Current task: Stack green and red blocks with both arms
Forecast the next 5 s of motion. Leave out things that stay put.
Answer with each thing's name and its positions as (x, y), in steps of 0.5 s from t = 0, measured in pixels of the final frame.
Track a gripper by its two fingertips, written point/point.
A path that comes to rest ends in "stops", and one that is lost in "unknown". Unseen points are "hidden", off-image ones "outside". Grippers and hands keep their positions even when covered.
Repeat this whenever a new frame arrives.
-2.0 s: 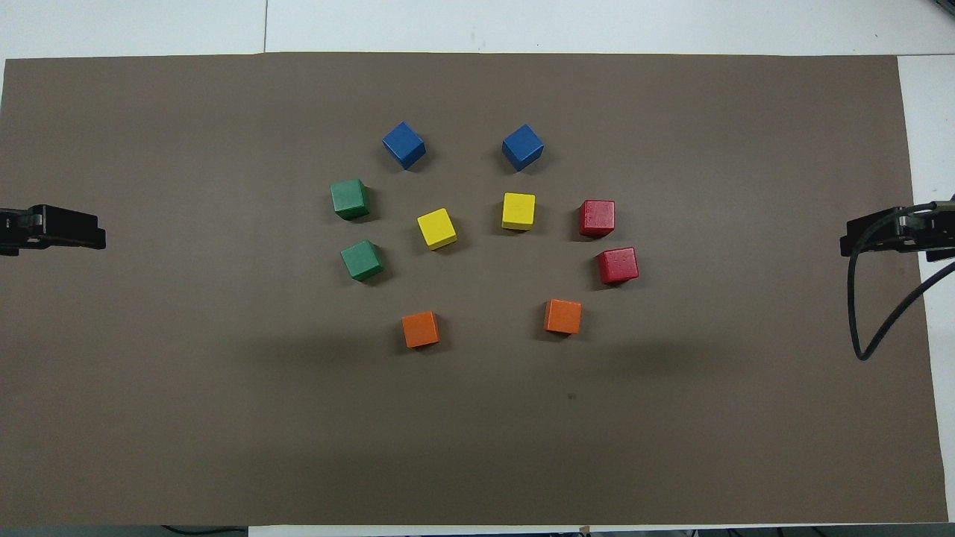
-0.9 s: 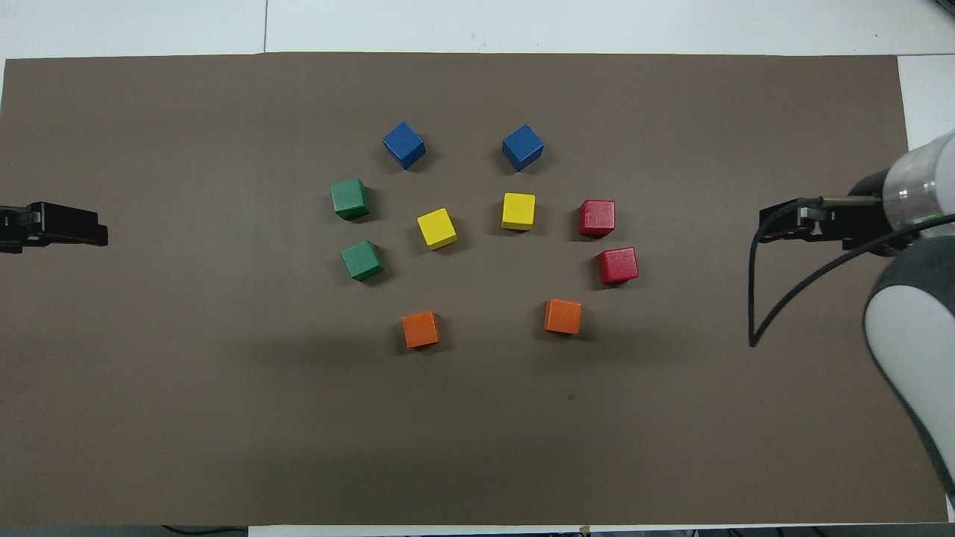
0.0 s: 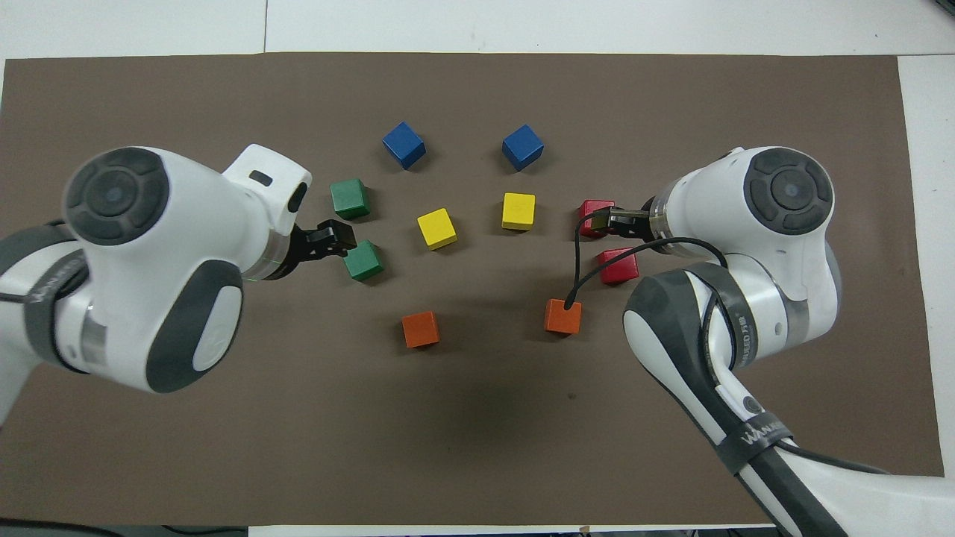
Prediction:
green block: (361, 260) (361, 260) (361, 260) (361, 260) (361, 260) (356, 255) (255, 240) (138, 258) (120, 270) (130, 273) (136, 272)
red block: (618, 265) (618, 265) (618, 265) (618, 265) (618, 265) (685, 228) (754, 221) (751, 234) (746, 240) stops
robot's left gripper: (338, 247)/(276, 266) (372, 241)/(320, 266) (385, 239)/(339, 266) (383, 240)/(338, 268) (380, 246)/(343, 270) (374, 250)/(349, 266) (272, 230)/(242, 241) (133, 258)/(100, 261) (140, 270)/(109, 271) (147, 270)/(118, 274) (152, 269)/(123, 272)
robot's right gripper: (664, 235)/(606, 226) (653, 244)/(597, 244) (653, 254)/(598, 257) (651, 258)/(598, 260) (638, 262)/(598, 264) (682, 232)/(650, 235) (776, 218)/(744, 223) (763, 231)/(733, 236) (759, 236)/(729, 241) (756, 240)/(727, 245) (767, 240)/(719, 247)

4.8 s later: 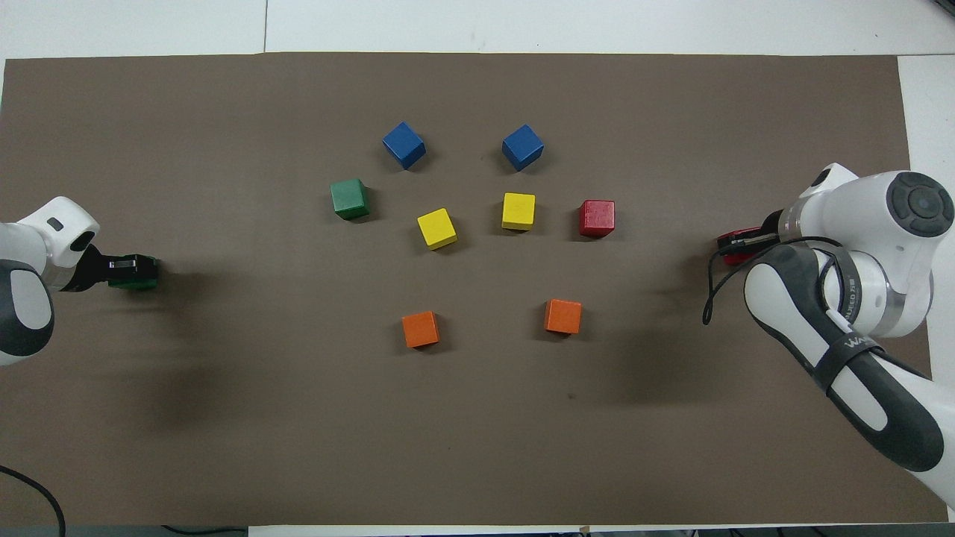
green block: (349, 198) (349, 198) (349, 198) (349, 198) (349, 198) (349, 198) (344, 197) (334, 193) (249, 192) (133, 218) (102, 245)
red block: (597, 218) (597, 218) (597, 218) (597, 218) (597, 218) (597, 218) (600, 217) (607, 215) (672, 201) (759, 210) (776, 226)
robot's left gripper: (149, 270)/(120, 273) (155, 267)/(120, 271) (158, 235)/(105, 240) (280, 180)/(223, 193) (361, 181)/(308, 192) (371, 184)/(320, 194) (374, 190)/(325, 200) (364, 196)/(336, 200) (277, 178)/(244, 185) (132, 218)/(97, 222) (120, 242)/(87, 245)
robot's right gripper: (757, 241)/(725, 246) (777, 232)/(725, 239) (769, 189)/(704, 190) (653, 188)/(594, 184) (640, 198)/(585, 190) (617, 212)/(565, 204) (618, 220)/(567, 212) (611, 222)/(574, 218) (675, 192)/(642, 194) (781, 218)/(747, 223) (795, 227)/(761, 232)

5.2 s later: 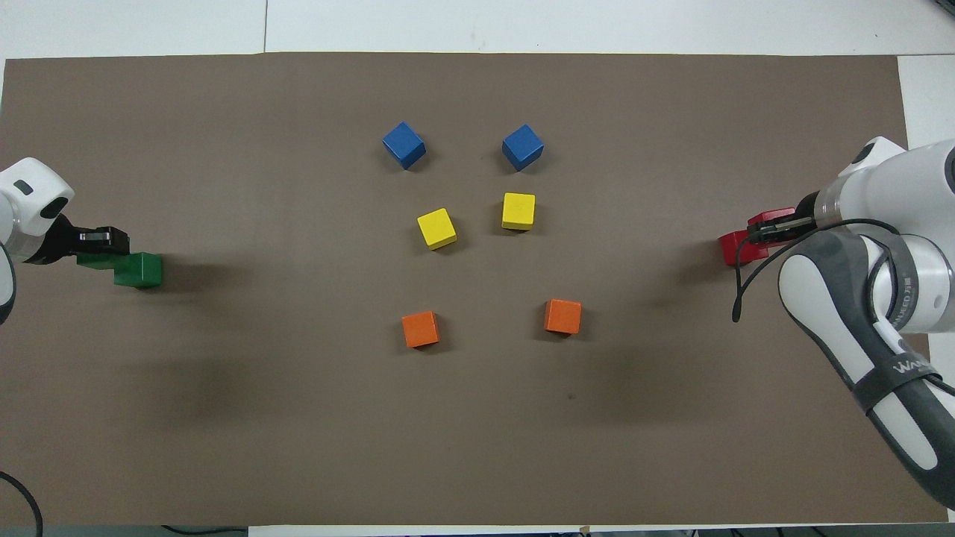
robot's left gripper: (121, 246)/(87, 249) (131, 253)/(99, 256) (129, 254)/(97, 257) (140, 260)/(88, 264) (120, 246)/(61, 249) (54, 232)/outside (42, 241)/outside (44, 250)/outside (68, 243)/outside (80, 248)/outside (85, 254)/(6, 262)
robot's right gripper: (789, 229)/(756, 234) (782, 230)/(749, 235) (777, 233)/(745, 239) stops

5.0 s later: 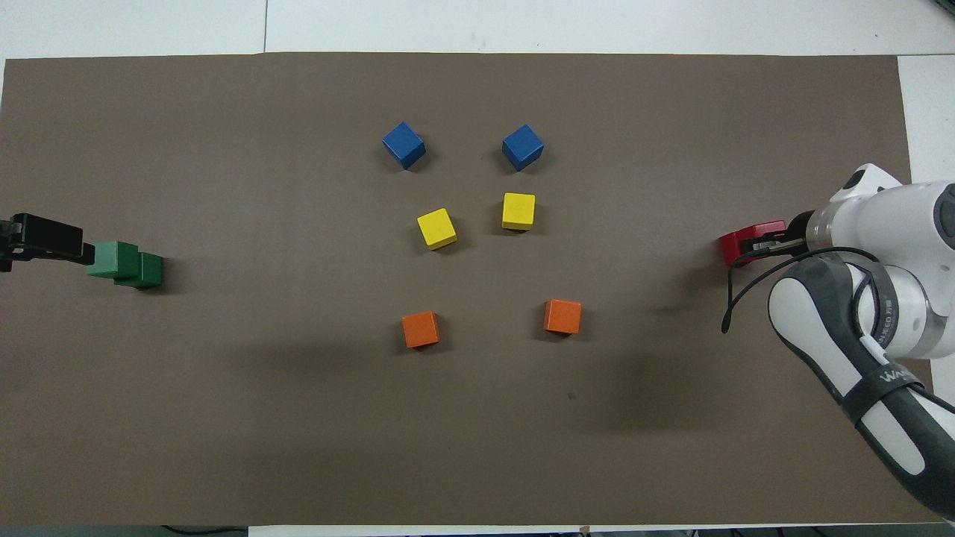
robot's left gripper: (85, 254)/(6, 262) (85, 254)/(7, 263) (76, 237)/outside (75, 235)/outside stops
robot's right gripper: (777, 240)/(746, 245) (777, 240)/(746, 245) (777, 240)/(746, 245) (776, 240)/(745, 245) (791, 237)/(737, 246) (827, 224)/(766, 231) (902, 246)/(825, 255) (915, 234)/(837, 242) stops

